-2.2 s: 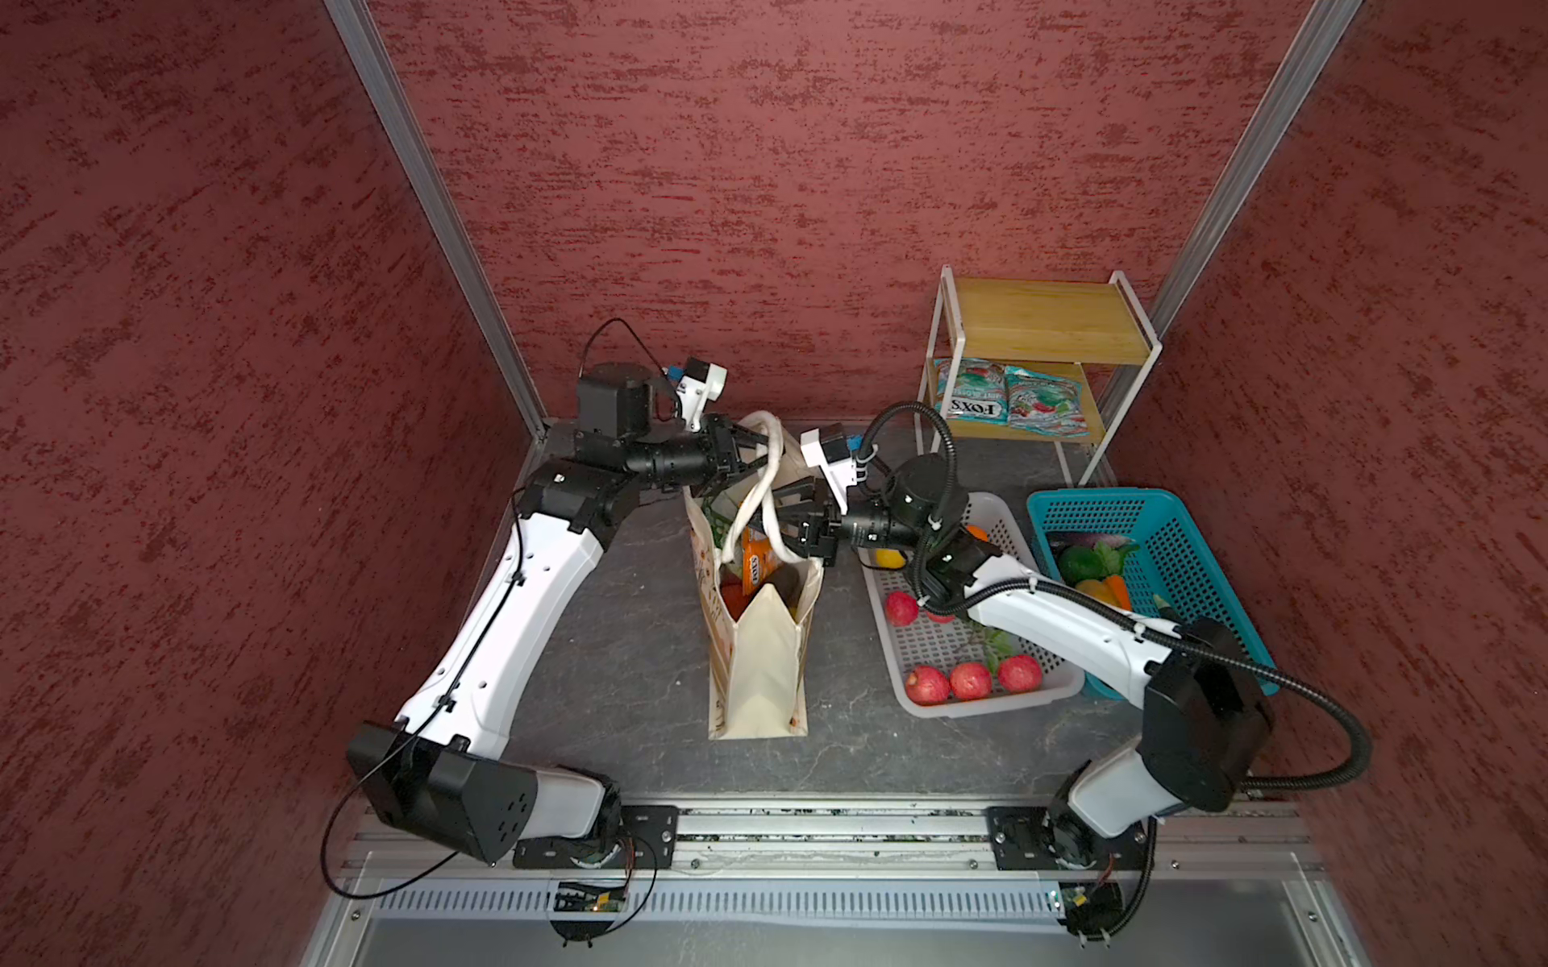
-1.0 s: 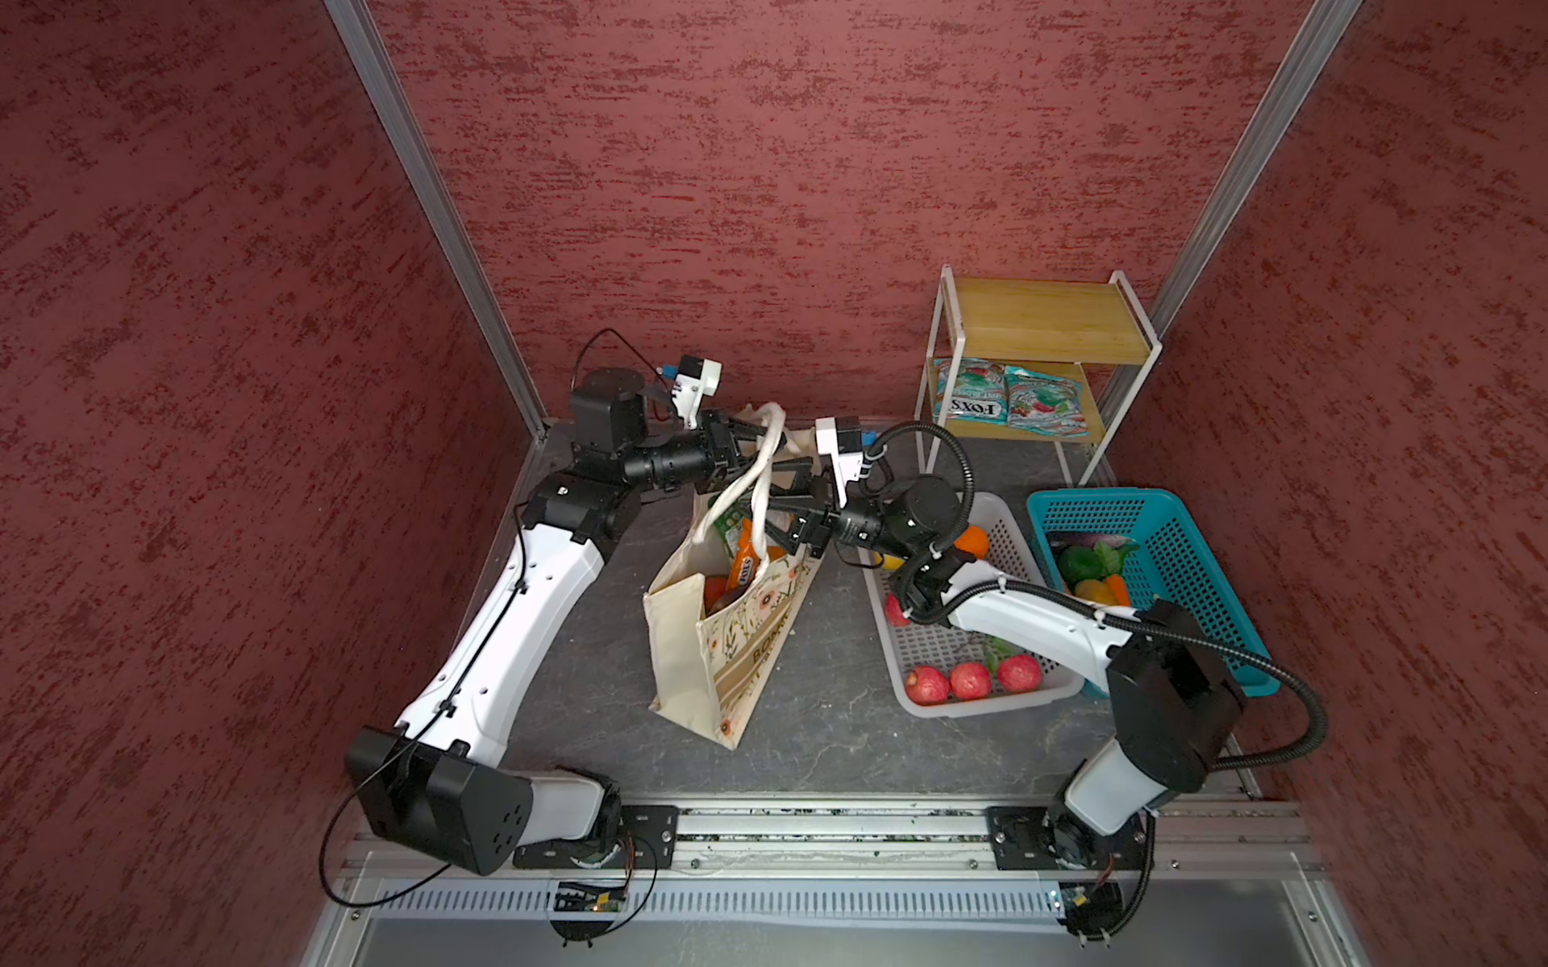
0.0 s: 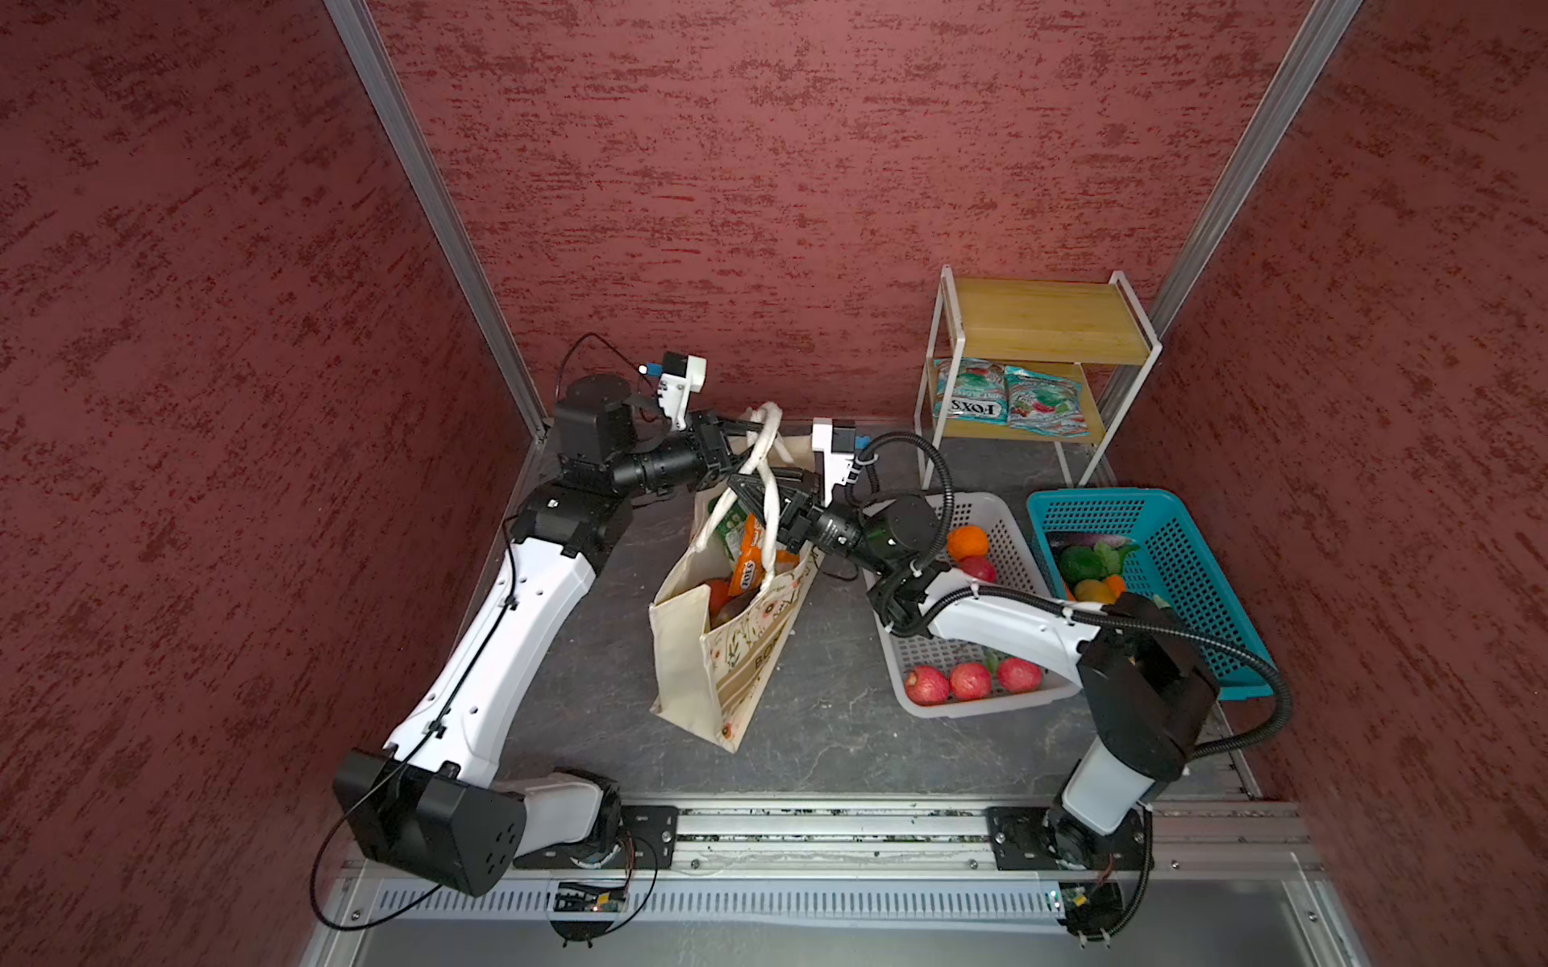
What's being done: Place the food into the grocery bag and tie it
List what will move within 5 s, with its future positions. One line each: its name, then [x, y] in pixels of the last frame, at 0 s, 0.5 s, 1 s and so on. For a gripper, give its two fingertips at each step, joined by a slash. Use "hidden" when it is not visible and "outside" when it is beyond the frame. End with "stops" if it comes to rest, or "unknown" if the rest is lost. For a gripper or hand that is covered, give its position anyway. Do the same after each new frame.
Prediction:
robot's left gripper: [772, 435]/[773, 434] [771, 433]/[772, 432] [763, 440]/[765, 438] [729, 460]/[730, 459] [699, 474]/[700, 473] [665, 496]/[666, 495] [635, 510]/[636, 509] [615, 524]/[617, 523] [609, 541]/[610, 539] [624, 531]/[625, 529] [627, 517]/[628, 516]
robot's right gripper: [732, 475]/[735, 468] [731, 474]/[732, 471] [734, 480]/[736, 478] [752, 505]/[754, 503] [775, 508]/[778, 506] [789, 501]/[792, 500] [808, 496]/[811, 495] [844, 501]/[848, 499] [870, 516]/[874, 515] [866, 509]/[869, 507] [850, 485]/[866, 474]

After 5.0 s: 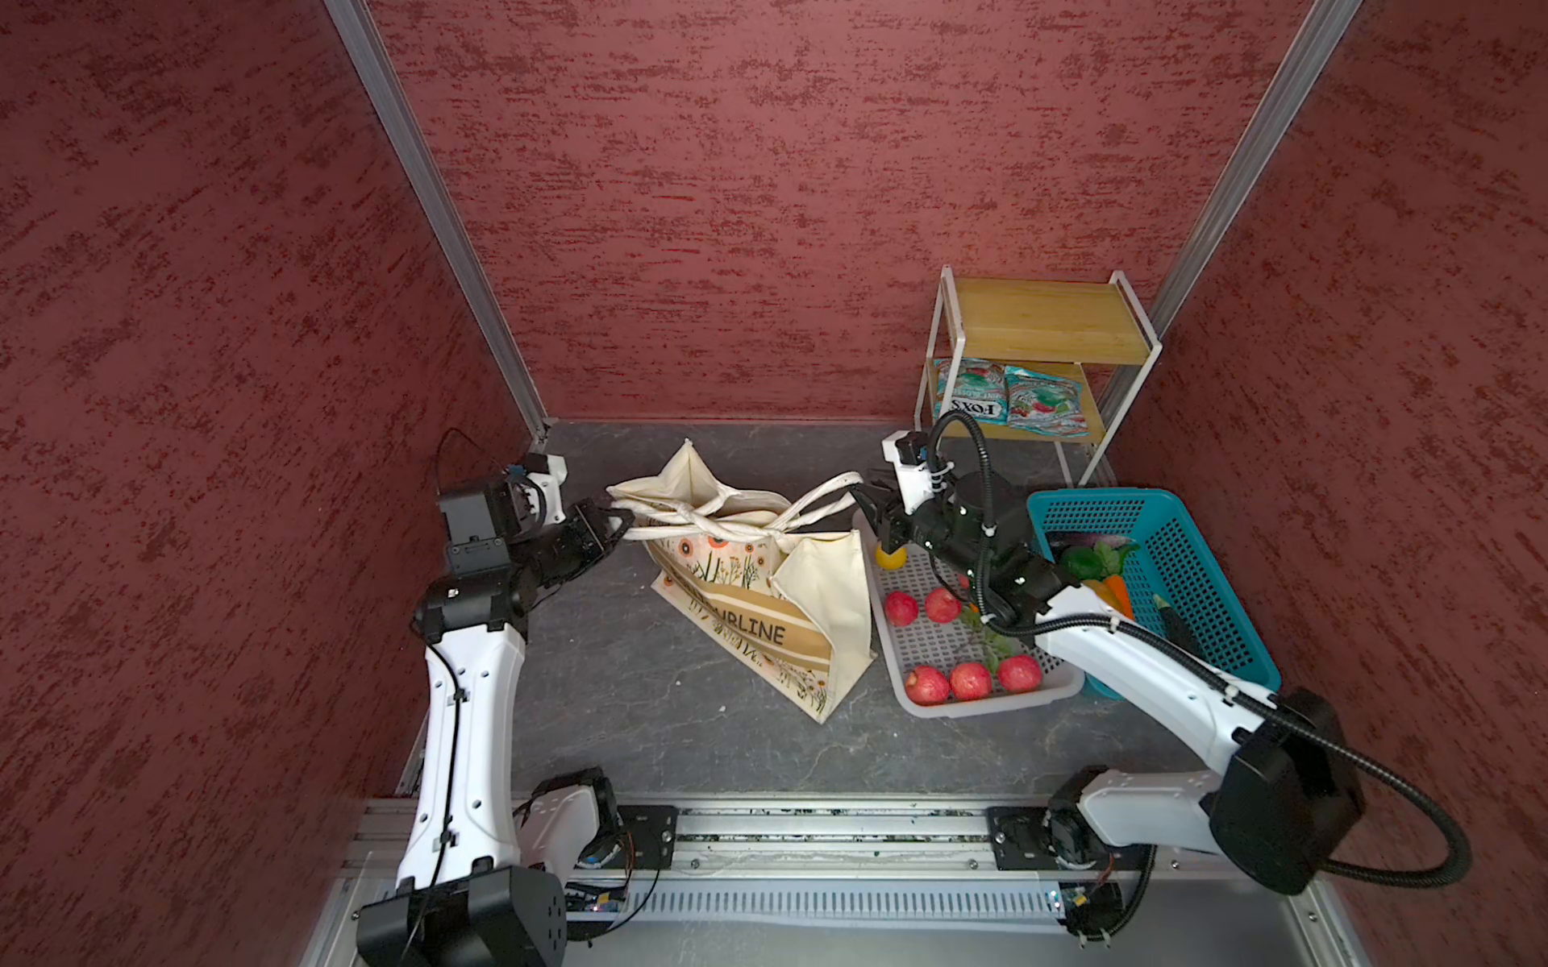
robot's left gripper: [627, 517]/[628, 516] [628, 514]/[629, 513] [632, 507]/[634, 506] [642, 506]/[644, 505] [644, 506]/[645, 505] [642, 506]/[644, 505] [651, 497]/[653, 497] [654, 498]/[656, 497] [638, 504]/[640, 503] [631, 509]/[633, 508] [606, 525]/[608, 524]
robot's right gripper: [850, 485]/[866, 474] [826, 480]/[849, 462] [801, 481]/[820, 462] [793, 484]/[814, 462] [784, 477]/[804, 458] [782, 494]/[802, 479] [784, 497]/[809, 475] [787, 478]/[811, 457] [816, 450]/[835, 444] [826, 458]/[830, 457] [850, 469]/[853, 469]

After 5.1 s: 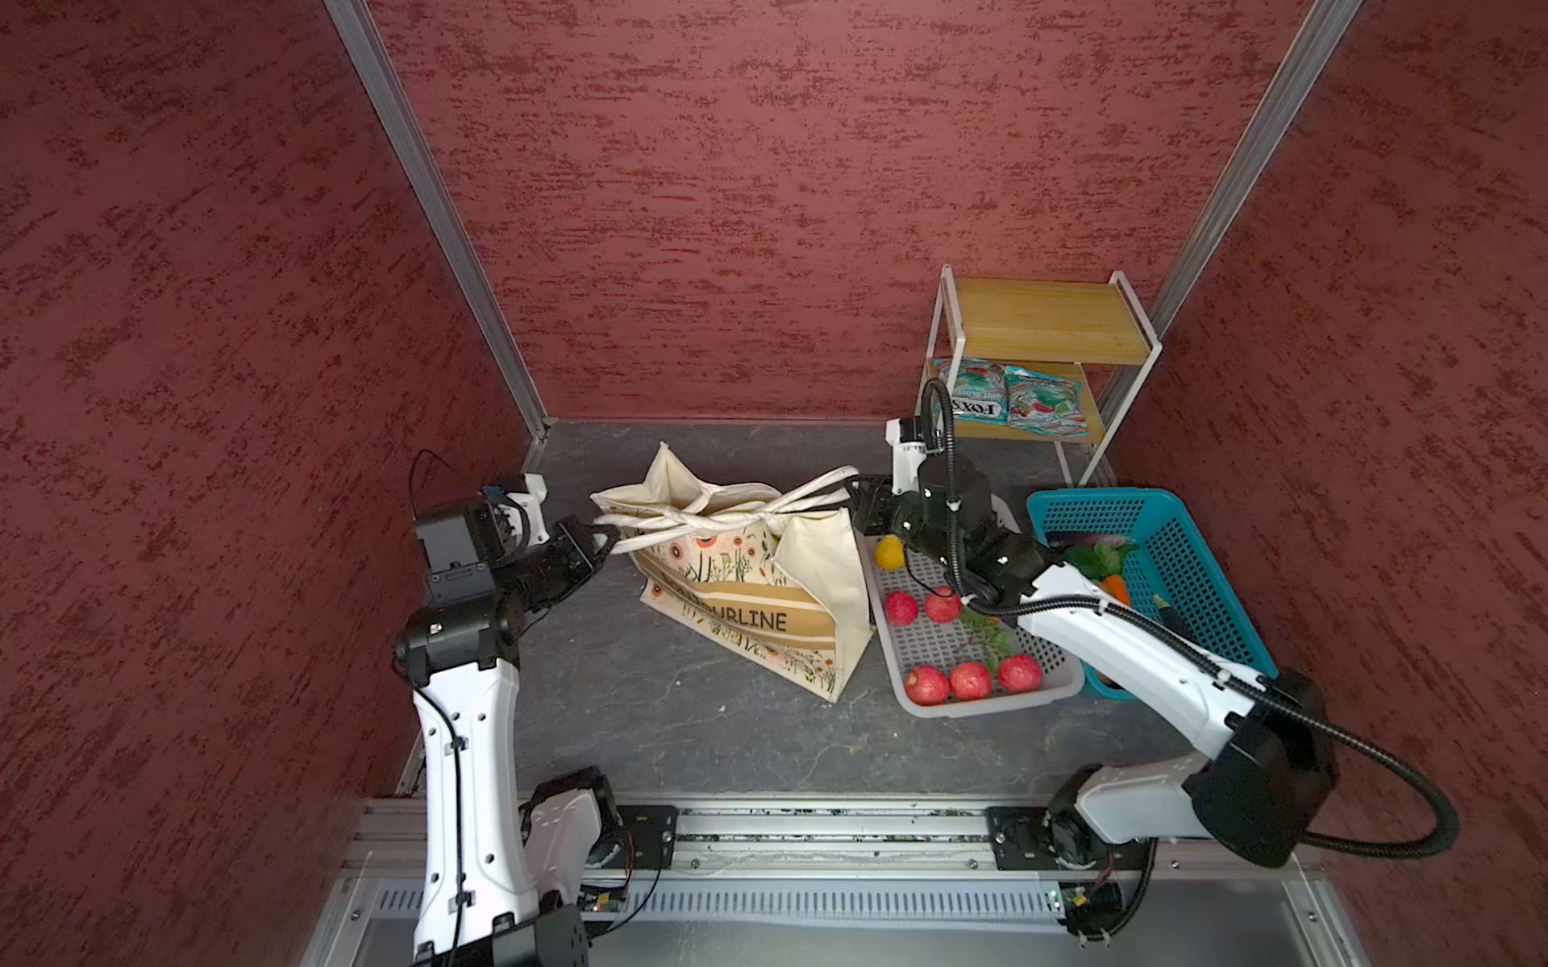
robot's left gripper: [606, 534]/[608, 533] [613, 539]/[614, 538] [684, 487]/[686, 486] [717, 488]/[744, 487] [652, 510]/[713, 507] [564, 544]/[635, 532] [517, 599]/[576, 559] [534, 592]/[594, 559] [565, 584]/[624, 563] [564, 558]/[621, 540] [589, 540]/[644, 530]
robot's right gripper: [854, 477]/[857, 477] [870, 492]/[873, 493] [887, 451]/[890, 451] [852, 451]/[855, 450] [858, 460]/[885, 452] [885, 484]/[943, 465] [961, 524]/[1026, 522] [1005, 546]/[1067, 558] [1023, 540]/[1082, 554] [1018, 528]/[1076, 540] [1019, 528]/[1077, 540]

